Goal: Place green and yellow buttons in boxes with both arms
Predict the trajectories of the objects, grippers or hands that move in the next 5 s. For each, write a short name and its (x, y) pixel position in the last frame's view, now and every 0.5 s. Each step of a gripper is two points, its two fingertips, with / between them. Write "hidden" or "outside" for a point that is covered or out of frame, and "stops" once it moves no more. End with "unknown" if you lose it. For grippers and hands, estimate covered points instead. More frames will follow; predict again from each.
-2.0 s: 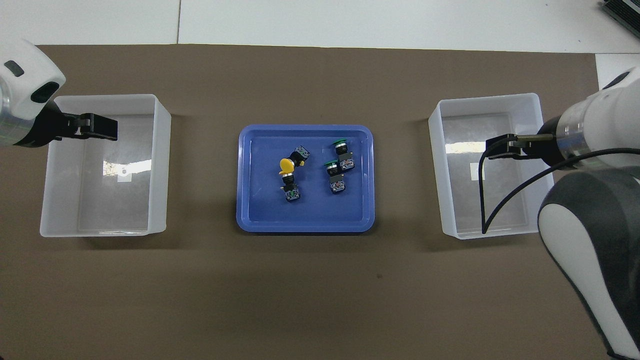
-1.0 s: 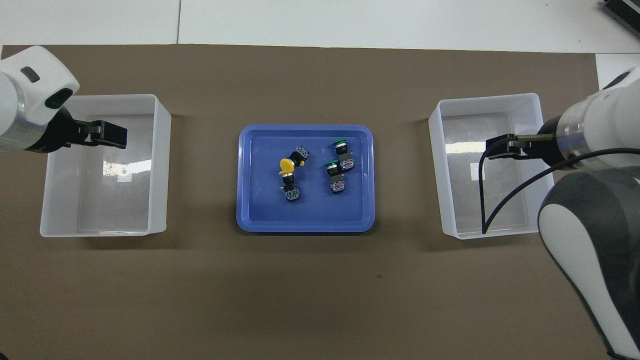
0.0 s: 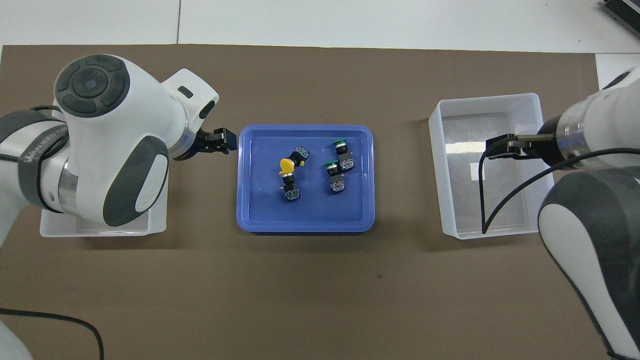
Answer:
robot's left gripper: (224, 147)/(180, 152) (273, 149)/(234, 157) (290, 147)/(254, 154) (309, 152)/(273, 157) (313, 155)/(277, 152) (308, 149)/(273, 144) (304, 148)/(270, 144) (305, 147)/(271, 148) (304, 148)/(270, 152) (302, 152)/(268, 157) (309, 162)/(276, 168)
robot's right gripper: (544, 155)/(493, 153) (544, 155)/(493, 153) (544, 155)/(493, 153) (544, 155)/(493, 153) (541, 155)/(490, 153) (556, 159)/(504, 155) stops

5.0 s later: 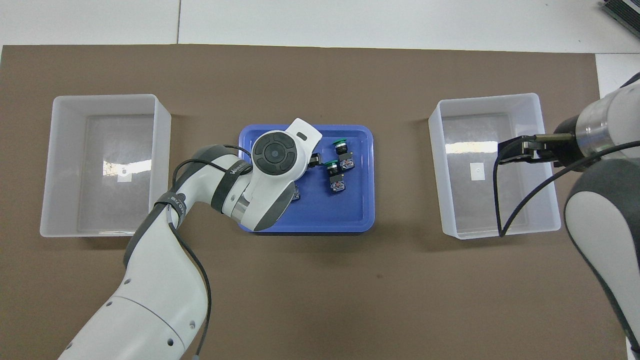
yellow push button: hidden hidden (290, 155) (290, 155) (255, 133) (182, 116) (110, 116) (94, 127) (114, 140) (127, 141) (130, 141)
robot's left gripper: (309, 162)/(276, 168) (309, 155)/(276, 161) (298, 142)/(271, 148) (298, 142)/(270, 148) (273, 120)/(244, 129) (192, 101)/(159, 108) (116, 103)/(81, 104) (113, 122)/(80, 122) (130, 132)/(100, 131) (141, 133)/(112, 132) (141, 129)/(105, 128)
robot's right gripper: (554, 160)/(503, 158) (552, 156)/(501, 154) (511, 141)/(463, 141) (432, 146)/(389, 147) (400, 158)/(360, 162) (379, 166)/(342, 173) (368, 168)/(333, 179) (365, 168)/(332, 180) (355, 174)/(322, 186) (351, 175)/(323, 185) (343, 176)/(330, 181)

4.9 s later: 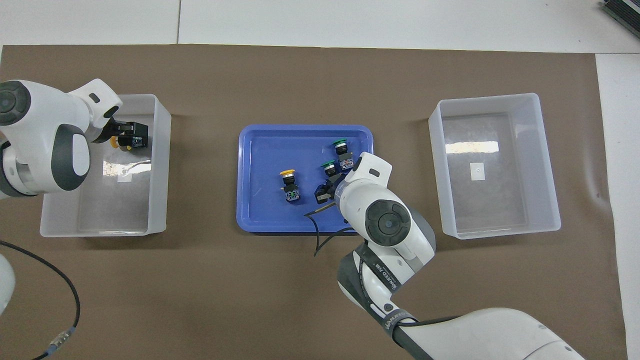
green push button: (333, 177) (352, 158) (404, 140) (478, 131) (479, 143) (466, 143) (460, 145) (460, 146) hidden hidden (460, 146)
robot's left gripper: (141, 132)/(107, 131) (136, 117)/(98, 116) (161, 106)/(121, 104) (231, 112)/(191, 116) (268, 134)/(228, 140) (286, 149)/(249, 160) (295, 154)/(260, 166) (302, 165)/(268, 175) (307, 173)/(274, 182) (304, 177)/(276, 185) (298, 180)/(284, 183)
robot's right gripper: (342, 177)/(329, 182) (354, 163)/(339, 167) (417, 139)/(400, 141) (491, 136)/(473, 138) (491, 147)/(475, 148) (473, 145)/(459, 146) (472, 145)/(455, 147) (490, 135)/(458, 139) (480, 131)/(439, 139) (419, 138)/(381, 149) (398, 132)/(363, 143)

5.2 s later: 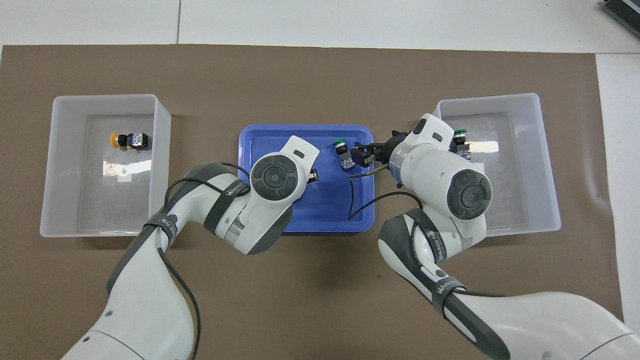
yellow push button: hidden (286, 169) (245, 140) (174, 125) (101, 119) (84, 146) (93, 161) (98, 164) (102, 165) stops
green push button: (344, 155) (344, 155) (344, 155) (344, 155) (350, 151) (407, 121) (461, 122) (475, 128) (484, 135) (488, 140) (484, 142)
robot's left gripper: (298, 179)/(283, 183) (290, 163)/(275, 167) (255, 130)/(239, 135) (174, 112)/(156, 115) (106, 114)/(88, 114) (91, 141)/(73, 140) (102, 159)/(85, 158) (108, 156)/(79, 155) (107, 131)/(76, 128) (102, 135)/(67, 130) (92, 148)/(41, 143)
robot's right gripper: (392, 135)/(358, 146) (370, 141)/(338, 154) (362, 147)/(331, 160) (356, 151)/(331, 162) (353, 152)/(340, 157) (418, 120)/(402, 123) (479, 122)/(464, 124) (486, 131)/(471, 132) (492, 136)/(478, 136) (498, 141)/(484, 141) (503, 139)/(482, 139)

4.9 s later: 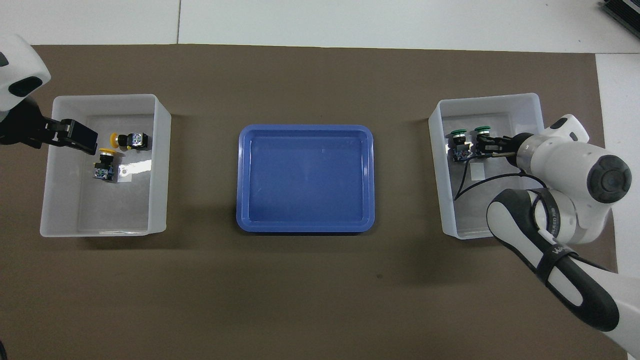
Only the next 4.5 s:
robot's left gripper: (88, 147)/(39, 142) (108, 151)/(58, 146) (106, 151)/(56, 146) (109, 165)/(60, 161) (95, 170)/(43, 167) (92, 171)/(40, 167) (84, 166)/(30, 163) (82, 162)/(27, 158) stops
robot's right gripper: (502, 140)/(481, 140) (525, 131)/(490, 132) (524, 140)/(480, 141) (525, 156)/(475, 157) (546, 159)/(492, 160) (574, 158)/(518, 158) (580, 160)/(524, 159) (591, 161)/(537, 158) (590, 162)/(535, 162) (590, 164)/(535, 163)

